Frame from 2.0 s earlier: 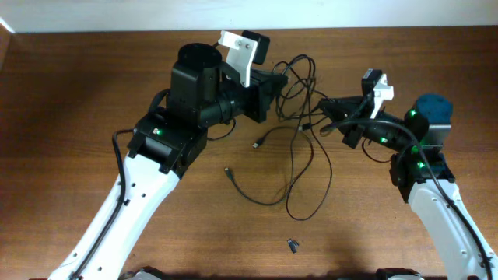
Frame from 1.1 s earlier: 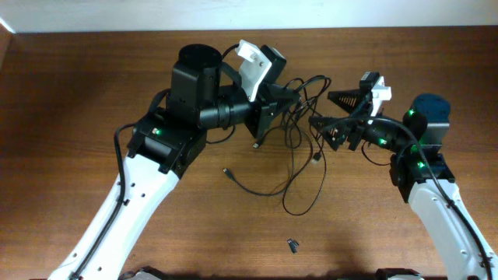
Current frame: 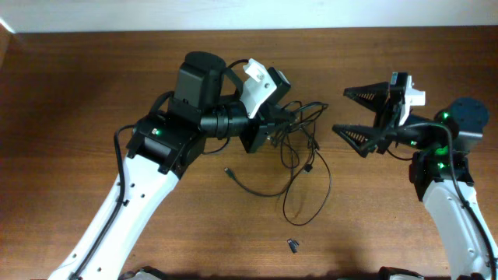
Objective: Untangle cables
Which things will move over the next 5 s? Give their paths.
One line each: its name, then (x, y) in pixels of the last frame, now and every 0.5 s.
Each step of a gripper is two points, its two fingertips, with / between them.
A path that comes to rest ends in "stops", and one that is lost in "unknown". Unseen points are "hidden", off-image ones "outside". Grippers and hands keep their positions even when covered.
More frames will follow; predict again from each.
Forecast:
thick black cable: (288, 149) (293, 152) (297, 154) (296, 153) (296, 151) stops
thin black cable: (305, 159) (312, 164) (319, 169) (316, 168) (314, 166) stops
robot's left gripper: (293, 118)/(293, 118) (313, 133)/(313, 133) (327, 129)/(327, 129) (316, 123)/(316, 123) (308, 112)/(308, 112) (279, 86)/(307, 123) (274, 67)/(306, 104) (288, 78)/(288, 78) (292, 80)/(314, 113) (301, 79)/(321, 122) (302, 96)/(310, 109)
robot's right gripper: (335, 126)/(345, 92) (331, 126)/(332, 113) (323, 135)/(323, 118) (322, 135)/(322, 120) (322, 128)/(322, 127) stops

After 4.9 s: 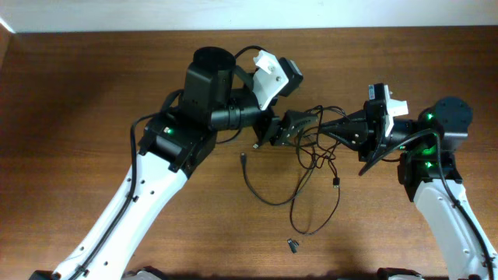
thick black cable: (297, 149) (297, 148) (296, 148) (293, 148) (294, 149) (294, 149) (294, 148) (290, 148) (286, 149) (282, 148) (275, 145)
thin black cable: (315, 164) (315, 163) (313, 157) (299, 151) (296, 156) (297, 156) (301, 152) (291, 143) (274, 145) (271, 145) (263, 148)
robot's left gripper: (298, 89)/(314, 117) (302, 96)/(313, 114) (303, 79)/(303, 79) (234, 98)/(234, 98) (180, 133)/(215, 139) (227, 88)/(258, 122) (252, 100)/(252, 101) (230, 58)/(230, 58) (177, 94)/(177, 94) (132, 108)/(132, 108) (80, 112)/(80, 112)

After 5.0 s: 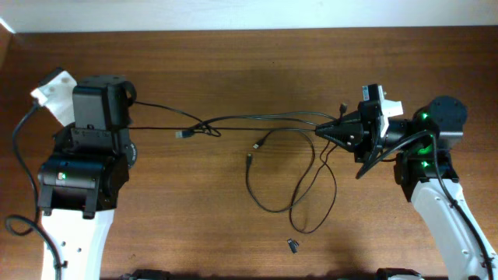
thick black cable: (275, 145) (269, 146) (263, 146) (265, 149) (269, 149) (266, 146) (265, 146) (286, 156) (290, 156) stops
thin black cable: (263, 148) (254, 149) (246, 151) (247, 159) (249, 156) (246, 152) (230, 152) (268, 159) (256, 159) (262, 167) (260, 169)
robot's left gripper: (80, 112)/(80, 112) (31, 139)/(35, 126) (7, 196)/(27, 139) (10, 203)/(17, 145) (56, 162)/(97, 133) outside/(33, 118) outside/(34, 117) (118, 113)/(152, 117) (97, 97)/(127, 101) (132, 144)/(154, 179) (75, 143)/(86, 186)

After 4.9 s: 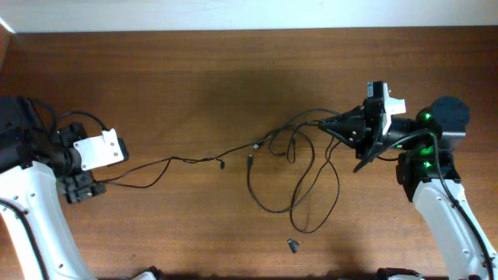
thick black cable: (291, 152) (291, 151) (290, 150) (285, 152) (280, 151) stops
thin black cable: (252, 168) (291, 174) stops
robot's left gripper: (90, 144)/(105, 186) (108, 127)/(122, 171) (141, 118)/(158, 159) (142, 122)/(160, 158) (123, 107)/(147, 116) (136, 113)/(175, 108) stops
robot's right gripper: (320, 124)/(320, 123) (320, 124)/(320, 124) (322, 112)/(322, 112) (323, 104)/(335, 87) (319, 117)/(334, 115) (279, 115)/(299, 137) (274, 129)/(291, 152) (283, 135)/(290, 144) (278, 136)/(289, 148) (281, 129)/(289, 139) (283, 123)/(287, 127)

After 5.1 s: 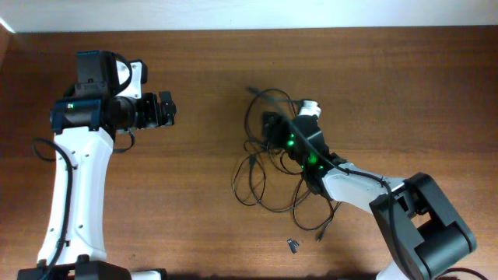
thin black cable: (290, 176) (290, 176) (292, 170) (293, 164) (294, 159) (295, 159) (295, 160) (295, 157) (294, 155) (294, 152) (297, 142)
robot's left gripper: (136, 114)/(175, 109) (136, 114)/(175, 109) (136, 114)/(175, 109) (136, 114)/(175, 109) (136, 114)/(175, 109) (136, 114)/(175, 109) (136, 114)/(175, 109) (206, 98)/(225, 116) (257, 114)/(273, 143) (281, 115)/(279, 162) (293, 110)/(285, 161)
robot's right gripper: (263, 115)/(280, 122) (281, 147)/(300, 131) (295, 144)/(295, 144) (295, 143)/(295, 143) (366, 97)/(366, 97) (417, 130)/(418, 130) (339, 114)/(339, 114) (334, 92)/(334, 92) (327, 94)/(327, 94) (338, 86)/(338, 86) (340, 71)/(340, 71)

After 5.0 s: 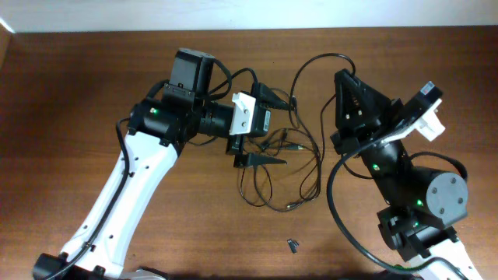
thin black cable: (297, 142) (297, 140) (295, 140) (287, 148) (279, 158) (257, 162) (240, 164) (237, 165) (237, 164) (235, 163) (233, 160)
robot's left gripper: (293, 110)/(285, 161) (293, 110)/(285, 162) (294, 110)/(287, 161) (291, 134)/(291, 134) (244, 103)/(244, 103) (141, 109)/(141, 109) (100, 85)/(100, 85) stops
robot's right gripper: (340, 71)/(340, 71) (341, 68)/(341, 68) (335, 72)/(335, 72) (323, 75)/(323, 75) (318, 75)/(323, 74) (297, 98)/(314, 102) (291, 134)/(314, 143) (287, 158)/(312, 172) (291, 157)/(307, 166) (301, 158)/(301, 158) (301, 133)/(301, 133)

